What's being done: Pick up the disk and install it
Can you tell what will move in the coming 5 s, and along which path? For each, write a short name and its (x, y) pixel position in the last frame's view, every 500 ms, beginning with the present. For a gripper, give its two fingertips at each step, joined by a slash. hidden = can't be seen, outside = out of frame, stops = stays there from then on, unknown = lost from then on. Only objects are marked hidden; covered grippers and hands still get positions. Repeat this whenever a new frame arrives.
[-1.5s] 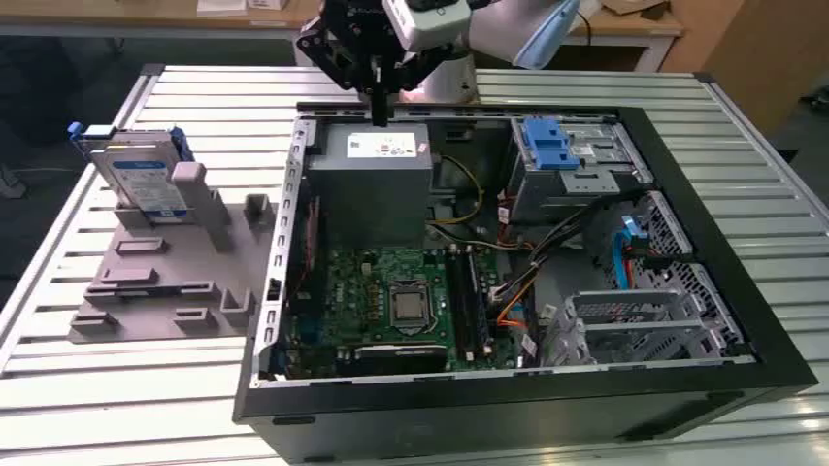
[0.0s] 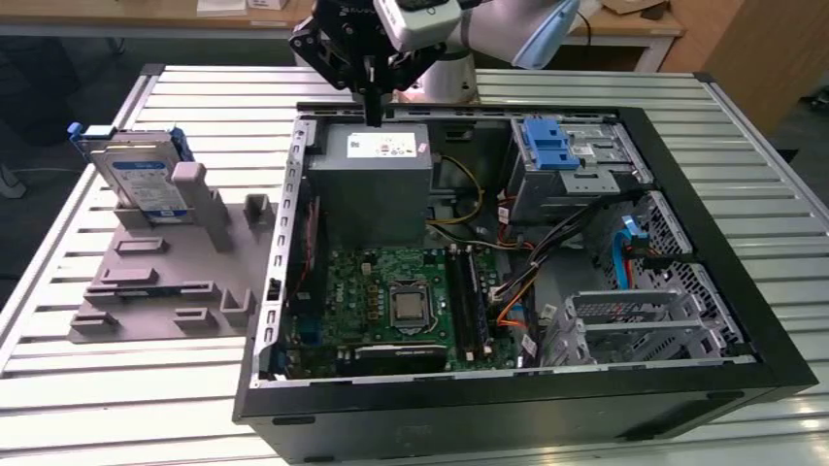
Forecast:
black robot gripper: (370, 126)/(378, 126) (368, 126)/(375, 126) (365, 126)/(372, 126) (362, 127)/(369, 127) (359, 127)/(367, 127) (355, 127)/(363, 127) (351, 127)/(359, 127) (348, 127)/(356, 127) (346, 127)/(353, 127) stops

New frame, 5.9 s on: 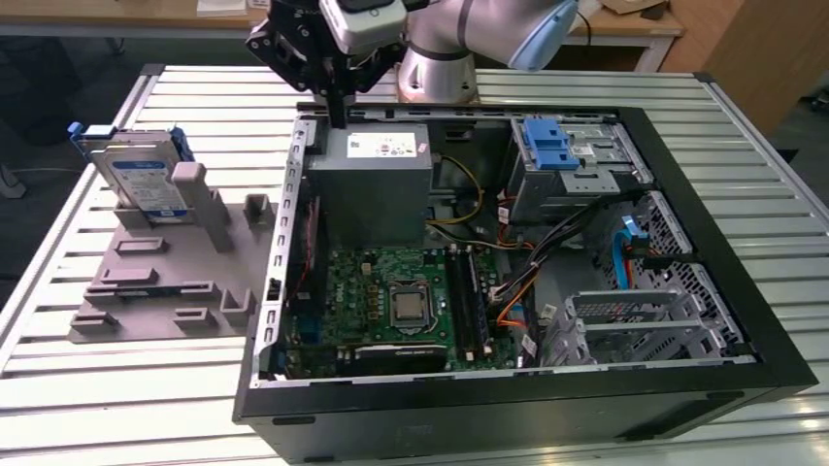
black robot gripper: (335, 128)/(343, 128) (333, 128)/(341, 128) (330, 128)/(338, 128) (327, 128)/(335, 128) (324, 129)/(332, 129) (321, 129)/(329, 129) (318, 129)/(326, 129) (316, 129)/(324, 129) (313, 129)/(321, 129) stops

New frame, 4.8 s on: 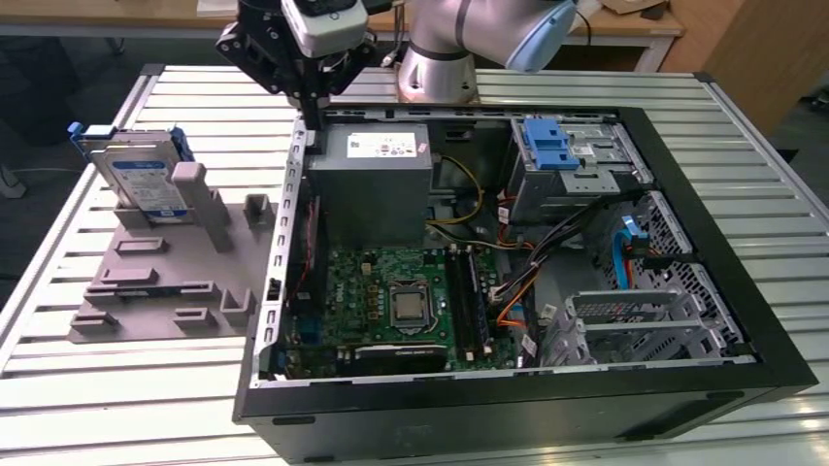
black robot gripper: (310, 129)/(317, 129) (307, 130)/(315, 130) (305, 130)/(313, 130) (302, 130)/(310, 130) (300, 131)/(308, 131) (298, 131)/(306, 131) (296, 131)/(304, 131) (293, 131)/(301, 131) (291, 132)/(299, 132) stops

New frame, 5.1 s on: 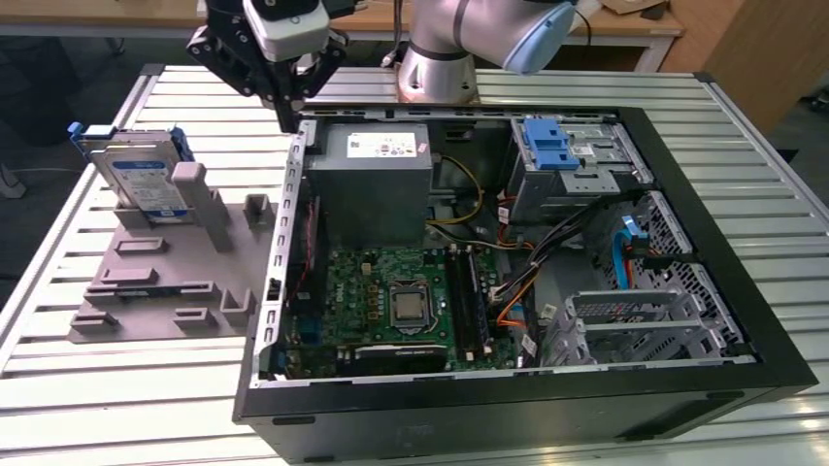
black robot gripper: (285, 132)/(293, 132) (283, 132)/(291, 132) (281, 133)/(289, 133) (279, 133)/(287, 133) (278, 133)/(285, 133) (276, 134)/(283, 134) (274, 134)/(281, 134) (271, 134)/(279, 134) stops

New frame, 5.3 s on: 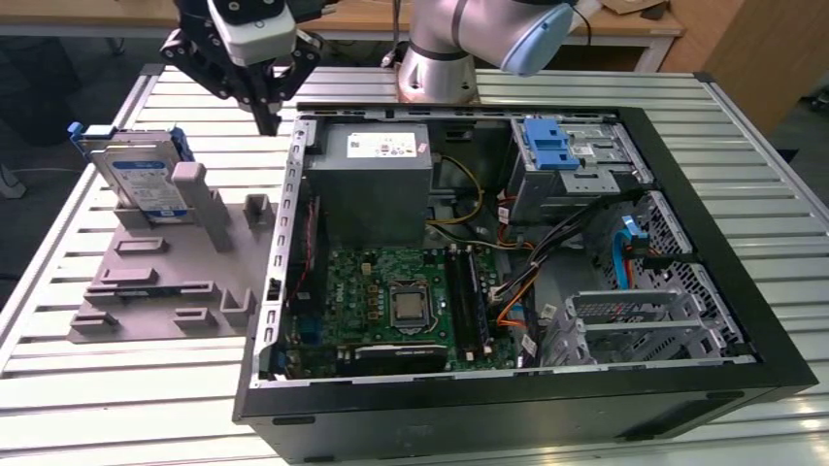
black robot gripper: (264, 135)/(272, 135) (263, 135)/(270, 135) (260, 135)/(267, 135) (256, 136)/(264, 136) (254, 136)/(261, 136) (251, 136)/(259, 136) (249, 136)/(256, 136) (246, 136)/(254, 136) (243, 136)/(251, 136) stops

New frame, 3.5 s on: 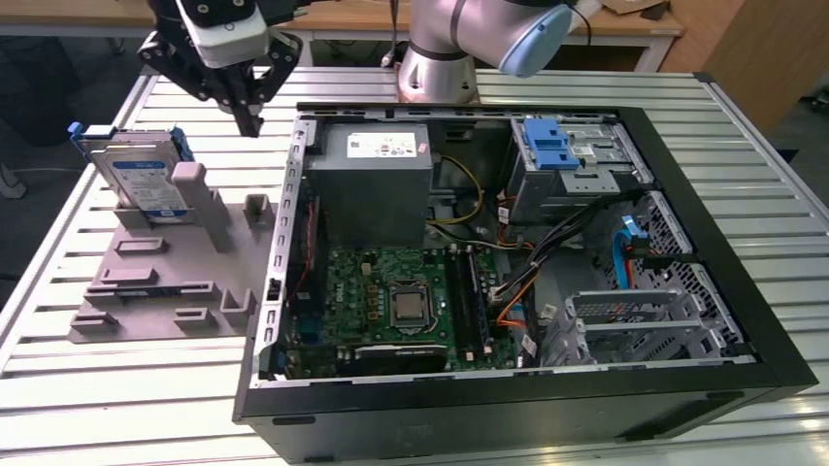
black robot gripper: (246, 136)/(254, 136) (243, 136)/(251, 136) (241, 137)/(249, 137) (238, 137)/(246, 137) (236, 137)/(243, 137) (229, 137)/(237, 138) (220, 138)/(228, 139) (211, 138)/(219, 139) (204, 138)/(212, 140) (200, 138)/(208, 140) (196, 139)/(204, 140)

